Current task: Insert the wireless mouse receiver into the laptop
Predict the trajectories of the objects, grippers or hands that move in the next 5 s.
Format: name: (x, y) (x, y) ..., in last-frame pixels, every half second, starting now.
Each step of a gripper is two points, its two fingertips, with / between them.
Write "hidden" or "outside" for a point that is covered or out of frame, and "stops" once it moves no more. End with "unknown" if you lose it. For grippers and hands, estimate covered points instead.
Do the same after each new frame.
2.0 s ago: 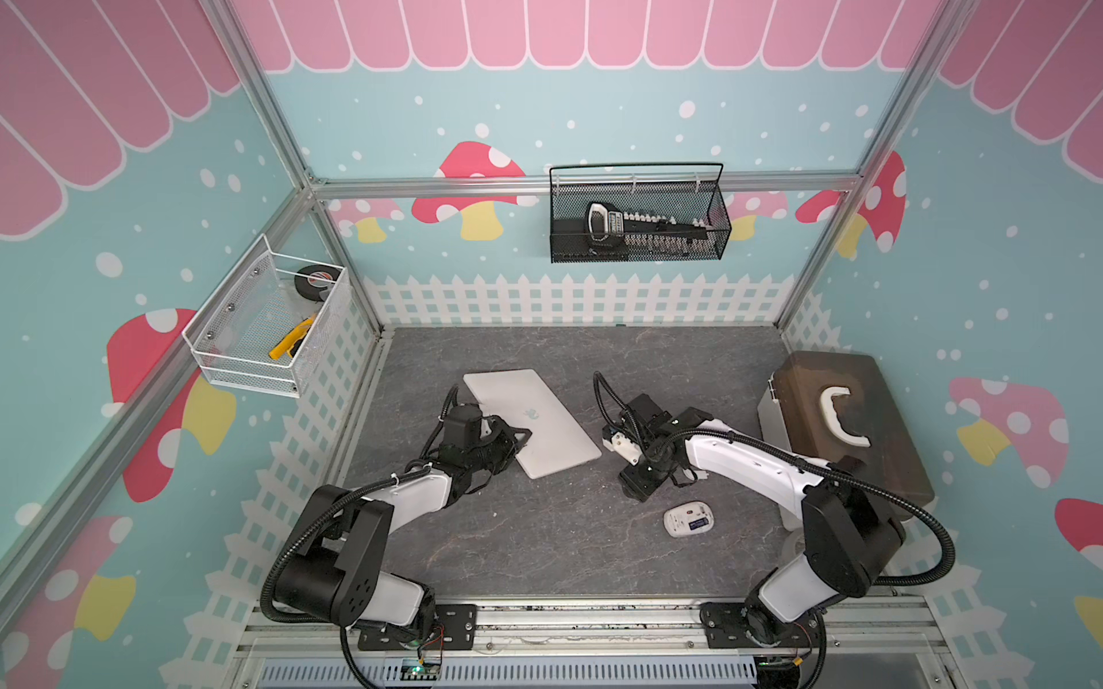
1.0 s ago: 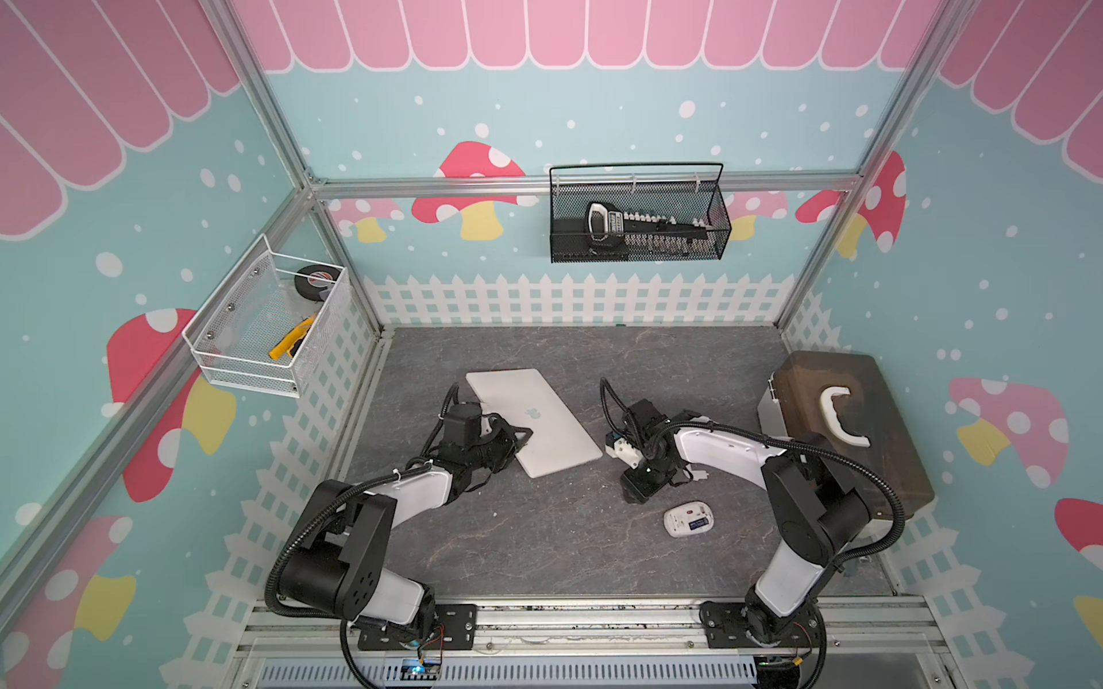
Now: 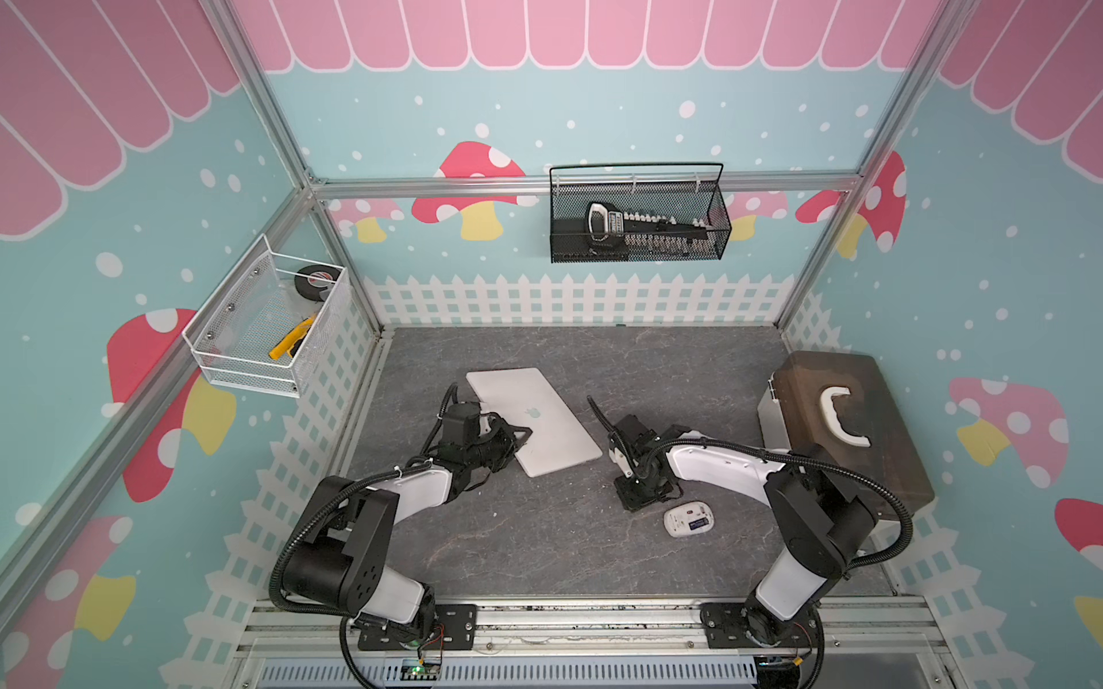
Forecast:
robot's right gripper: (625, 506)/(638, 500) (627, 498)/(640, 492) (626, 497)/(635, 493) (626, 493)/(630, 491) (608, 496)/(611, 494) (593, 494)/(595, 492) (590, 482)/(592, 480) (591, 479)/(593, 477) stops

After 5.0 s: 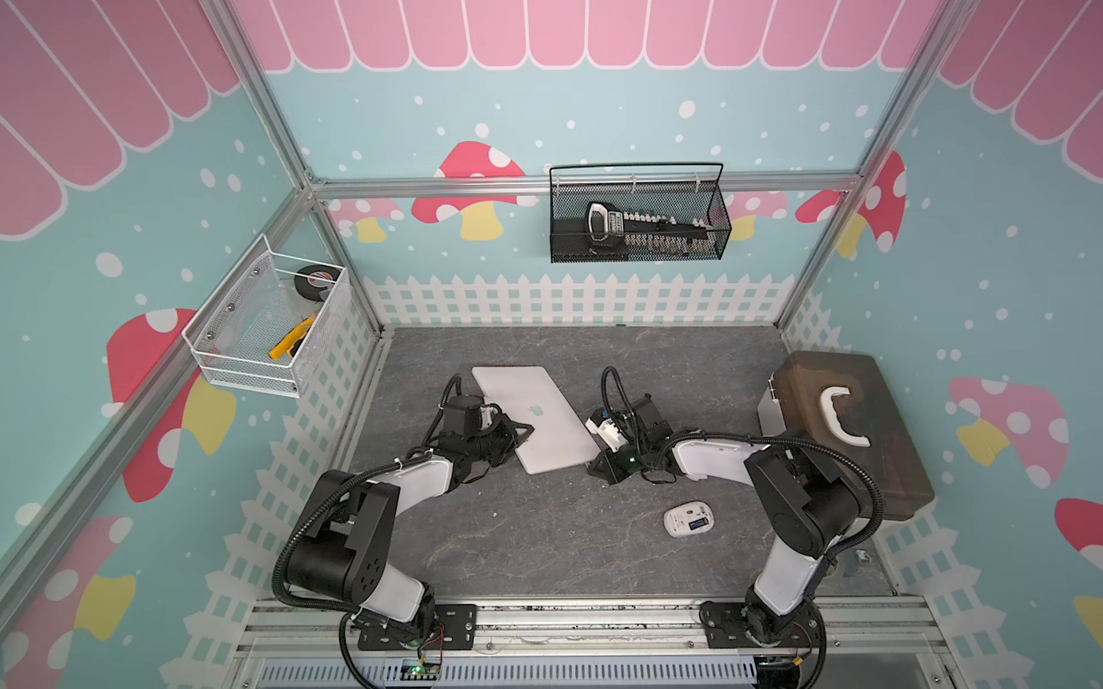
robot's right gripper: (589, 471)/(591, 470) (590, 470)/(592, 469) (590, 469)/(592, 468) (590, 467)/(592, 466) (589, 465)/(591, 464) (588, 462)/(590, 462) (587, 459)/(589, 458) (585, 454)/(590, 453) (575, 433)/(586, 432) (601, 434)/(619, 436) (625, 439)/(654, 456)

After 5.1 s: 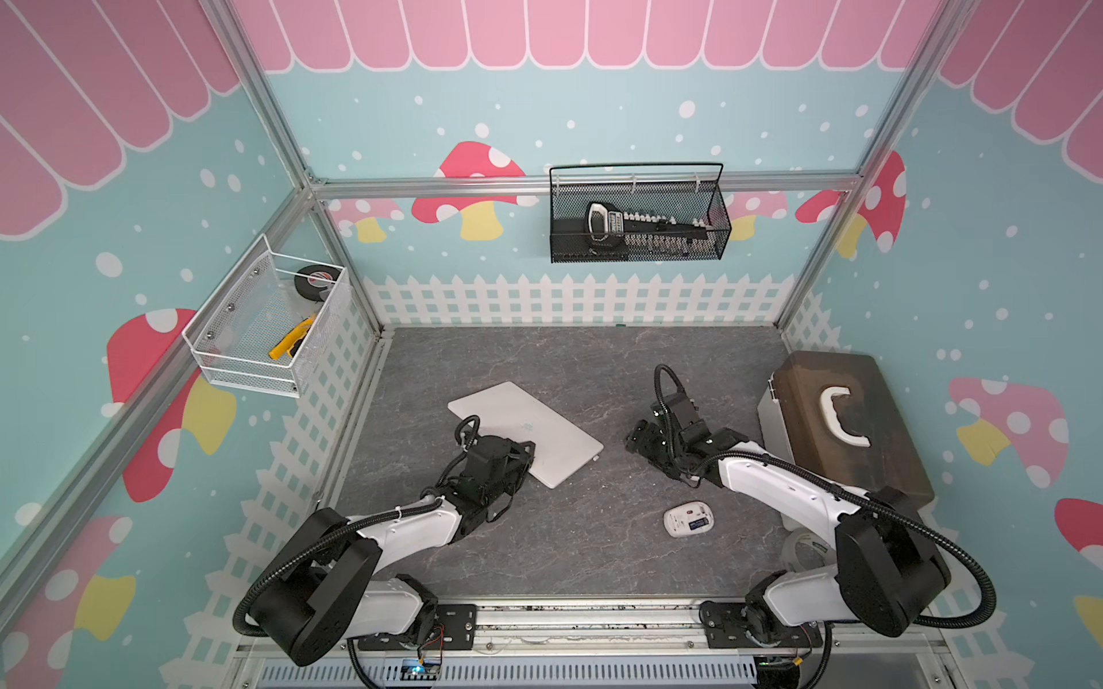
tiny USB receiver: (596, 458) (606, 448) (613, 443) (615, 442) (615, 441) (615, 441) hidden hidden hidden (615, 441) (615, 441)
robot's left gripper: (531, 449)/(533, 446) (545, 449)/(545, 446) (550, 457)/(552, 452) (554, 467)/(559, 446) (547, 476)/(568, 447) (547, 457)/(582, 439) (572, 440)/(613, 443) (598, 462)/(632, 495) (615, 485)/(643, 528) (649, 503)/(668, 550) (675, 500)/(690, 545)
robot's right gripper: (626, 439)/(654, 457) (615, 451)/(644, 471) (611, 448)/(640, 468) (611, 446)/(641, 464) (622, 429)/(660, 439) (650, 417)/(694, 421) (680, 419)/(725, 428) (693, 421)/(737, 437) (717, 408)/(759, 433) (721, 397)/(758, 426) (720, 393)/(754, 422)

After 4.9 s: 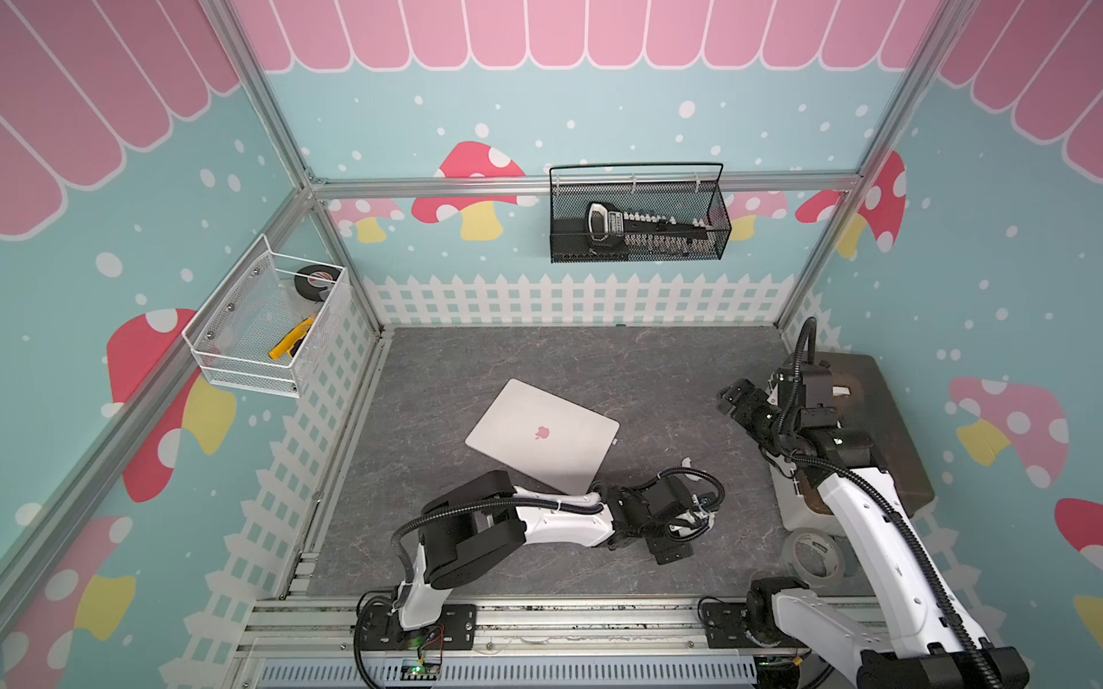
white wireless mouse: (688, 518) (689, 518) (682, 513) (660, 505) (641, 503) (624, 508) stops
robot's left gripper: (672, 500)/(688, 546) (679, 502)/(693, 543) (682, 509)/(692, 535) (659, 505)/(668, 527) (631, 496)/(641, 519) (611, 501)/(620, 526) stops
robot's right gripper: (721, 393)/(754, 422) (719, 393)/(752, 422) (719, 395)/(751, 424) (717, 396)/(750, 420) (685, 419)/(711, 426) (677, 447)/(702, 445) (674, 454)/(703, 451) (674, 461)/(702, 456) (673, 463)/(697, 460) (669, 471)/(688, 468) (671, 469)/(682, 467)

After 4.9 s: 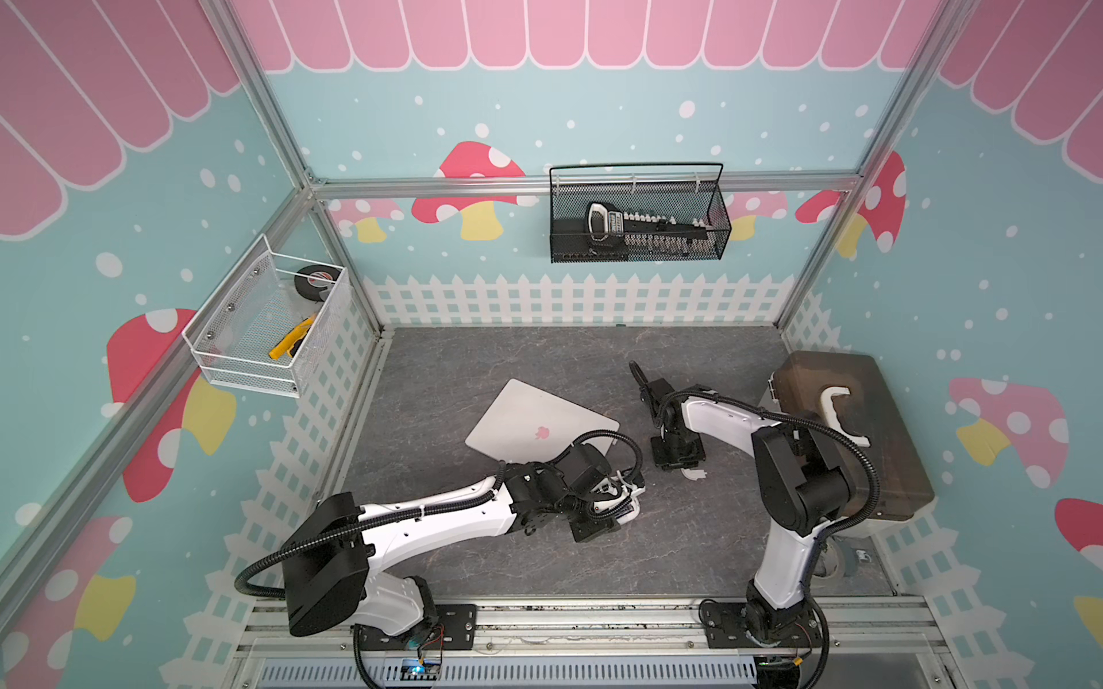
white wireless mouse: (617, 508) (617, 508) (617, 506) (612, 491) (595, 458) (604, 452) stops
white mouse battery cover: (693, 470) (688, 470) (684, 470) (667, 424) (634, 431) (628, 428) (624, 432) (621, 433) (616, 435) (613, 438) (612, 445)
robot's left gripper: (607, 500)/(616, 525) (606, 500)/(615, 525) (606, 498)/(615, 523) (601, 482)/(613, 506) (585, 449)/(597, 472) (596, 442)/(606, 467) stops
robot's right gripper: (670, 469)/(683, 467) (673, 469)/(678, 468) (673, 466)/(674, 466) (662, 417)/(663, 417) (637, 425)/(637, 426) (630, 422)/(630, 422) (625, 426)/(625, 426) (625, 428)/(625, 428) (621, 432)/(621, 432) stops

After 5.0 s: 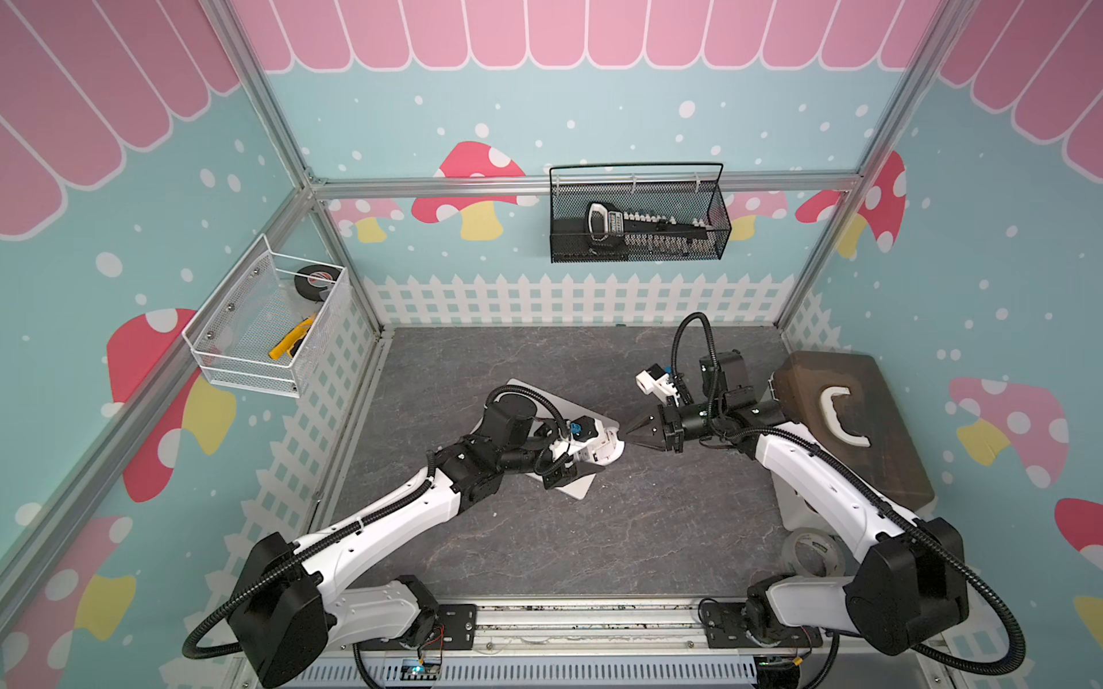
white wireless mouse: (600, 450) (600, 450) (600, 450) (600, 446) (601, 446) (601, 446) (606, 445) (614, 445) (665, 447) (686, 456) hidden
robot's left gripper: (594, 439)/(601, 465) (594, 440)/(600, 466) (594, 441)/(601, 467) (594, 437)/(601, 463) (594, 436)/(601, 462) (594, 436)/(602, 462) (601, 435)/(610, 461) (600, 429)/(612, 462) (566, 407)/(595, 447) (543, 400)/(579, 431) (540, 398)/(576, 429)
robot's right gripper: (618, 436)/(618, 437) (618, 431)/(620, 436) (627, 421)/(635, 428) (622, 442)/(633, 446) (620, 439)/(631, 443) (618, 436)/(629, 440) (604, 444)/(614, 447) (606, 442)/(612, 444) (655, 430)/(666, 428) (682, 452)/(692, 445) (682, 460)/(692, 453)

